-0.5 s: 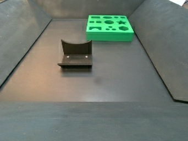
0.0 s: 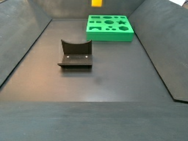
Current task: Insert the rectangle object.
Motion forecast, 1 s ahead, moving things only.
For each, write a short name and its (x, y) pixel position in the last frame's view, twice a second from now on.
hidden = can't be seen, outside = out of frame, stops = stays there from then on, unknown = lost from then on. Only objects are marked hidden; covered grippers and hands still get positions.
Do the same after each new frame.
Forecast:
yellow rectangular peg: (97, 3) (95, 7) (95, 9)

